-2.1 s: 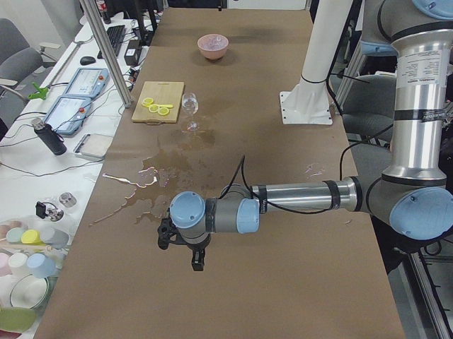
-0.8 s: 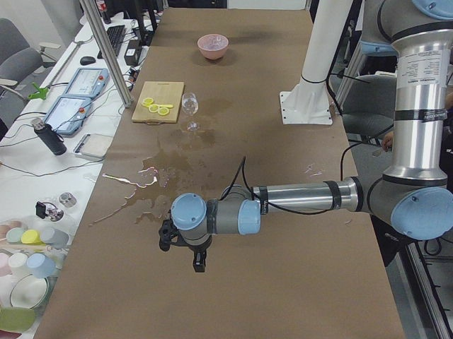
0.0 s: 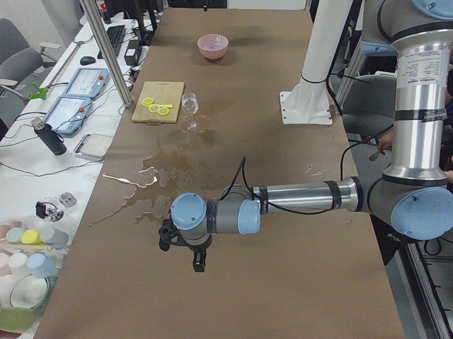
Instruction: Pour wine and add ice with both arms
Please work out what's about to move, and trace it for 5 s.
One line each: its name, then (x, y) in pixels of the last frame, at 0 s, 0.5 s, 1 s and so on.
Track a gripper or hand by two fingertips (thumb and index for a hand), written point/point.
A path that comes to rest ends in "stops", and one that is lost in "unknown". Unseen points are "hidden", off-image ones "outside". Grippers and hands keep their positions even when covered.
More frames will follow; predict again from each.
hand on the left: (384, 154)/(379, 150) (387, 154)/(383, 150) (390, 156)/(385, 152) (390, 160)/(385, 159) (391, 164)/(386, 166) (391, 167)/(387, 170) (390, 167)/(386, 171) (390, 168)/(385, 171) (386, 167)/(380, 170) (383, 165)/(378, 168) outside
robot's left gripper: (202, 265)/(205, 238) (202, 264)/(205, 238) (203, 266)/(205, 239) (204, 266)/(206, 239) (205, 264)/(208, 237) (203, 260)/(206, 234) (205, 264)/(208, 237) (205, 263)/(208, 236) (200, 257)/(205, 231) (198, 255)/(203, 229) (196, 256)/(202, 230)
robot's right gripper: (206, 13)/(209, 8) (202, 20)/(205, 15) (199, 29)/(203, 24) (201, 40)/(204, 35) (208, 45)/(211, 42) (213, 51)/(216, 47) (217, 53)/(219, 49) (218, 53)/(219, 51) (218, 53)/(218, 52) (215, 50)/(216, 49) (213, 44)/(214, 43)

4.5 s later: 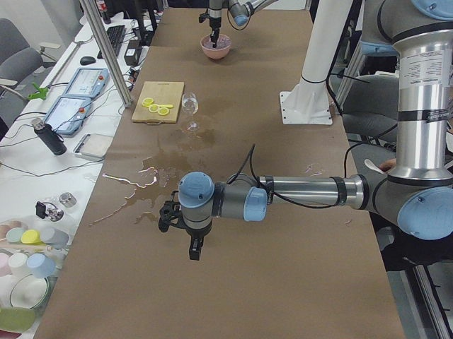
robot's left gripper: (197, 254)/(202, 229) (196, 256)/(202, 230) (196, 256)/(202, 230) (196, 255)/(202, 229) (195, 255)/(201, 229) (194, 254)/(201, 229) (192, 260)/(199, 234) (196, 269)/(204, 243) (199, 272)/(205, 245) (197, 259)/(198, 232) (202, 256)/(201, 228)

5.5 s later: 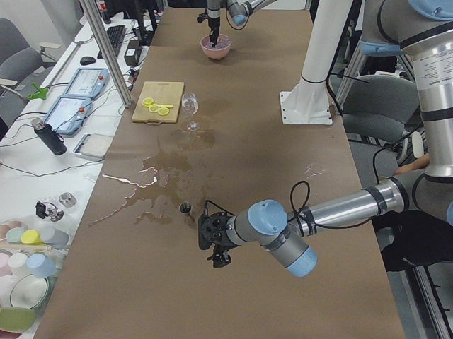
clear ice cube: hidden hidden (215, 48) (212, 44) (210, 40) (206, 35) (202, 30) (200, 27) (198, 24) (198, 21) (200, 18)
hand on the right: outside outside outside outside outside outside (430, 126)/(439, 115) (423, 113)/(432, 102) (417, 100)/(426, 89) (414, 93)/(423, 82) (414, 93)/(423, 82)
robot's left gripper: (209, 258)/(208, 230) (202, 241)/(201, 214) (197, 227)/(196, 202) (193, 216)/(193, 192) (192, 215)/(192, 192) (191, 218)/(191, 197) (193, 218)/(193, 197) (192, 220)/(193, 200) (191, 223)/(192, 204) (188, 223)/(189, 204) (186, 223)/(186, 204)
robot's right gripper: (214, 49)/(216, 46) (215, 50)/(217, 47) (216, 50)/(217, 48) (215, 49)/(216, 48) (211, 43)/(213, 42) (206, 37)/(208, 35) (202, 30)/(203, 29) (200, 26)/(201, 25) (199, 24)/(200, 23) (199, 22)/(199, 20) (200, 18)/(201, 16)

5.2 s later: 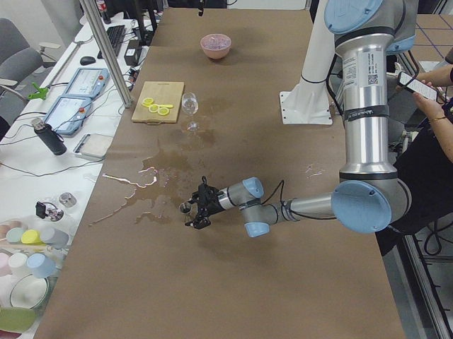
steel jigger: (187, 213) (187, 213) (187, 213) (187, 213) (185, 212) (182, 210) (183, 203) (183, 193) (181, 162) (180, 135) (183, 126)
clear ice cube: (200, 16) (200, 18) (198, 20) (195, 21) (194, 22) (194, 23) (194, 26) (193, 28) (193, 30) (193, 32) (190, 36)
hand on the left: (403, 76)/(396, 87) (404, 76)/(398, 84) (402, 72)/(397, 79) (399, 71)/(395, 76) (397, 73)/(393, 77) (396, 74)/(393, 78) (397, 75)/(393, 78) (397, 75)/(394, 78) (397, 75)/(394, 79) stops
robot's left gripper: (186, 224)/(185, 206) (183, 224)/(183, 206) (183, 223)/(182, 208) (181, 224)/(180, 212) (179, 220)/(179, 212) (178, 217)/(177, 212) (176, 214)/(176, 210) (177, 201)/(178, 198) (179, 169)/(180, 166) (172, 140)/(174, 137) (171, 124)/(172, 123)
robot's right gripper: (201, 17)/(202, 16) (201, 18)/(202, 17) (198, 20)/(198, 19) (196, 23)/(196, 22) (195, 22)/(196, 21) (195, 24)/(195, 23) (194, 27)/(194, 25) (194, 29)/(195, 28) (194, 32)/(195, 30) (194, 33)/(194, 32) (189, 35)/(190, 33)

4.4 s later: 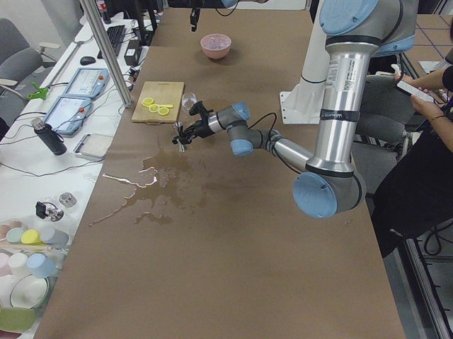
steel jigger: (180, 137) (182, 128) (184, 118) (187, 109) (188, 106) (188, 104) stops
clear ice cube: (193, 32) (191, 35) (188, 39) (186, 42) (188, 47) (189, 51) (191, 54) (192, 58) (193, 61) stops
hand on the left: (398, 75)/(395, 79) (398, 75)/(396, 81) (398, 75)/(396, 84) stops
robot's left gripper: (173, 144)/(175, 142) (171, 125)/(172, 124) (174, 120)/(175, 119) (179, 113)/(180, 113) (181, 112)/(182, 112) (181, 108)/(182, 109) stops
robot's right gripper: (194, 33)/(195, 31) (190, 34)/(191, 33) (185, 37)/(186, 36) (186, 44)/(187, 42) (188, 49)/(189, 48) (189, 52)/(191, 50) (191, 56)/(193, 54) (193, 59)/(194, 58) (193, 62)/(194, 60) stops

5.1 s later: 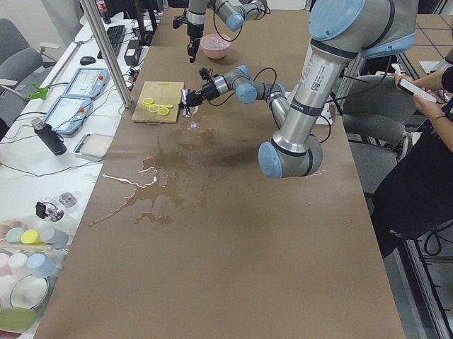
steel jigger: (186, 102) (186, 102) (186, 101) (186, 100) (186, 99) (186, 99) (186, 98) (185, 97) (184, 101) (182, 109) (172, 134)
clear ice cube: (192, 63) (192, 63) (191, 63) (191, 63) (191, 63) (191, 63) (190, 63) (190, 63) (189, 63) (189, 64) (184, 71)
hand on the left: (397, 73)/(397, 86) (399, 73)/(398, 82) (400, 72)/(398, 78) (411, 59)/(406, 62) (423, 45)/(415, 47) outside outside outside outside outside outside
hand on the right: (414, 95)/(423, 89) (414, 95)/(424, 90) (413, 96)/(424, 90) (415, 101)/(426, 93) (418, 106)/(427, 95) outside outside outside outside outside outside
robot's left gripper: (179, 107)/(180, 108) (179, 105)/(180, 107) (179, 106)/(180, 108) (179, 106)/(181, 108) (179, 105)/(180, 107) (178, 105)/(180, 107) (178, 103)/(180, 106) (178, 102)/(180, 105) (178, 101)/(179, 103) (174, 113)/(176, 114) (167, 137)/(169, 137)
robot's right gripper: (192, 64)/(193, 63) (191, 64)/(193, 63) (191, 64)/(192, 63) (191, 64)/(192, 63) (191, 64)/(192, 63) (191, 64)/(192, 63) (191, 64)/(192, 62) (190, 64)/(191, 63) (190, 64)/(191, 63) (189, 65)/(191, 63) (184, 71)/(185, 70)

